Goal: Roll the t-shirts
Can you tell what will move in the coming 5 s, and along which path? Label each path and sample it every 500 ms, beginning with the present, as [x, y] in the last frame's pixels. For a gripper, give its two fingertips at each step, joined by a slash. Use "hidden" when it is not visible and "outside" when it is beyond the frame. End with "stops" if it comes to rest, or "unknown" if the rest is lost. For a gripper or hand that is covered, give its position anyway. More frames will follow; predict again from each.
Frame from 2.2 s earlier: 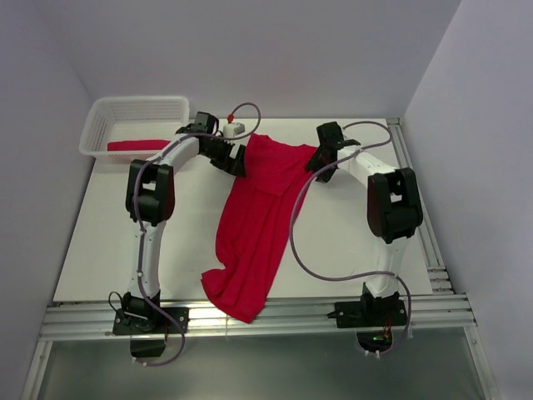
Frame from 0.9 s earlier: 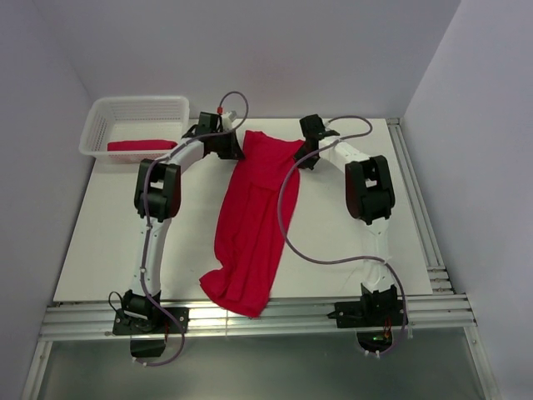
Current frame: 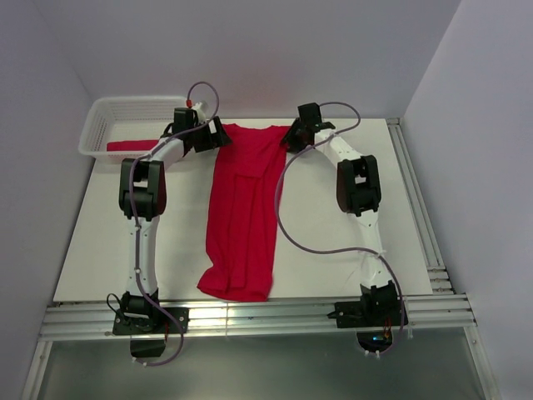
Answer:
robot's left gripper: [214, 147]/[232, 142] [205, 128]/[229, 134] [188, 184]/[210, 197] [197, 166]/[216, 173] [203, 168]/[221, 174] [212, 172]/[229, 179] [216, 180]/[233, 184] [218, 178]/[236, 182] [217, 179]/[236, 182] [217, 179]/[235, 184] [233, 181]/[249, 189]
robot's right gripper: [281, 145]/[288, 150] [296, 143]/[306, 148] [256, 241]/[266, 240] [211, 279]/[222, 278] [211, 287]/[224, 288] [218, 288]/[230, 290] [224, 293]/[224, 293] [218, 297]/[218, 297] [230, 299]/[231, 299] [232, 289]/[242, 291] [259, 286]/[269, 287]

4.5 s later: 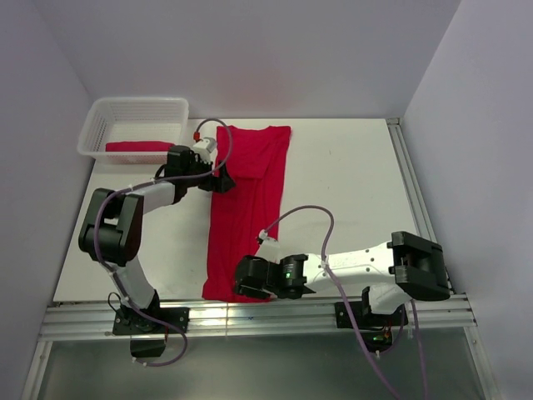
robot's left gripper: [217, 178]/[235, 184] [233, 181]/[250, 190] [230, 184]/[247, 189] [235, 162]/[252, 164] [241, 163]/[258, 160] [244, 157]/[260, 153] [246, 157]/[263, 153] stops
robot's right gripper: [235, 289]/[244, 291] [257, 286]/[267, 286] [261, 289]/[274, 284] [256, 297]/[267, 289] [262, 298]/[273, 289] [265, 292]/[276, 285] [262, 292]/[273, 285] [261, 290]/[270, 284] [267, 285]/[267, 285] [274, 292]/[274, 292] [277, 295]/[278, 294]

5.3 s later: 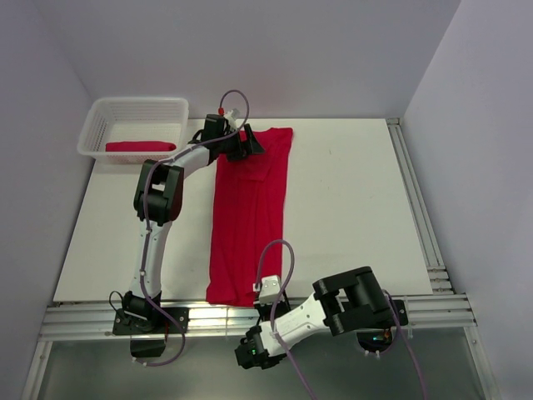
robot's right gripper: [272, 296]/[281, 294] [277, 291]/[284, 290] [275, 291]/[281, 289] [260, 291]/[265, 290] [250, 283]/[260, 282] [250, 281]/[259, 280] [249, 282]/[249, 282] [226, 282]/[231, 280] [238, 279]/[247, 278] [242, 291]/[254, 289] [262, 287]/[273, 282]

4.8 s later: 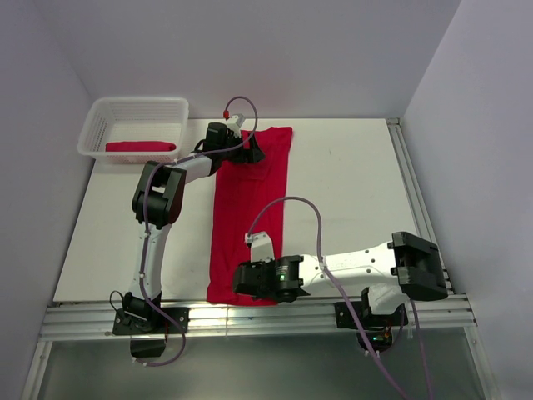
robot's left gripper: [247, 156]/[265, 157] [247, 156]/[265, 157] [247, 156]/[265, 157] [247, 156]/[265, 157] [247, 156]/[265, 157] [233, 152]/[251, 154] [201, 216]/[217, 219] [208, 221]/[220, 224] [217, 223]/[229, 228] [229, 226]/[240, 232] [232, 237]/[242, 240]
robot's right gripper: [255, 287]/[266, 283] [263, 289]/[273, 284] [261, 294]/[270, 289] [263, 293]/[263, 293] [265, 292]/[265, 292] [266, 291]/[266, 291] [265, 290]/[269, 289] [263, 284]/[268, 282] [263, 284]/[265, 283] [263, 282]/[263, 282] [267, 282]/[267, 282]

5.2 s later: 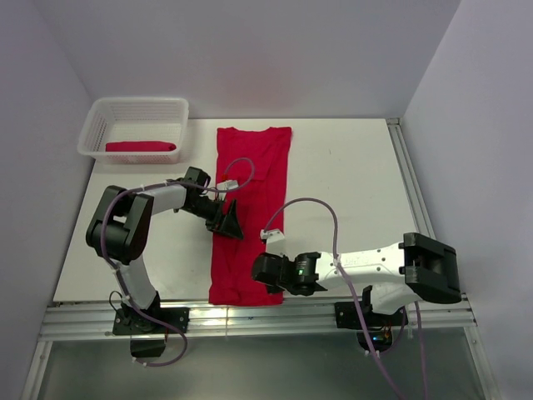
robot's right gripper: [269, 281]/[269, 281] [266, 284]/[270, 283] [269, 286]/[269, 286] [282, 288]/[283, 288] [285, 289]/[285, 289] [279, 292]/[279, 292] [271, 291]/[271, 291] [282, 300]/[282, 300] [262, 286]/[271, 283] [248, 289]/[256, 287] [244, 293]/[253, 293]

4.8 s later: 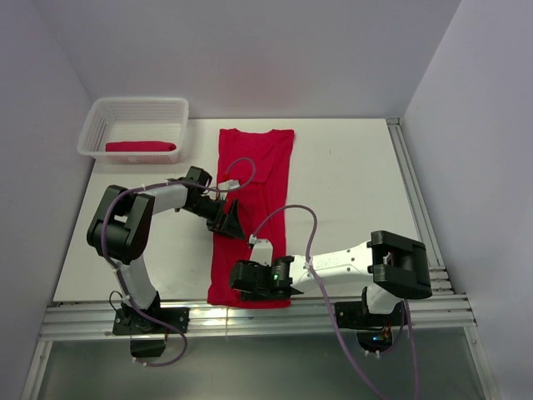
robot's left gripper: [233, 237]/[245, 238] [233, 237]/[245, 238] [233, 237]/[245, 238] [233, 237]/[245, 238] [233, 237]/[245, 238] [233, 237]/[245, 238] [233, 237]/[245, 238] [233, 237]/[245, 238] [233, 237]/[245, 238] [233, 237]/[245, 238] [228, 212]/[241, 217]
robot's right gripper: [243, 294]/[253, 293] [247, 292]/[255, 292] [255, 286]/[255, 286] [290, 285]/[290, 285] [295, 272]/[295, 272] [285, 260]/[285, 260] [287, 277]/[287, 277] [262, 291]/[262, 291] [242, 304]/[242, 304] [237, 307]/[251, 300] [270, 232]/[284, 234]

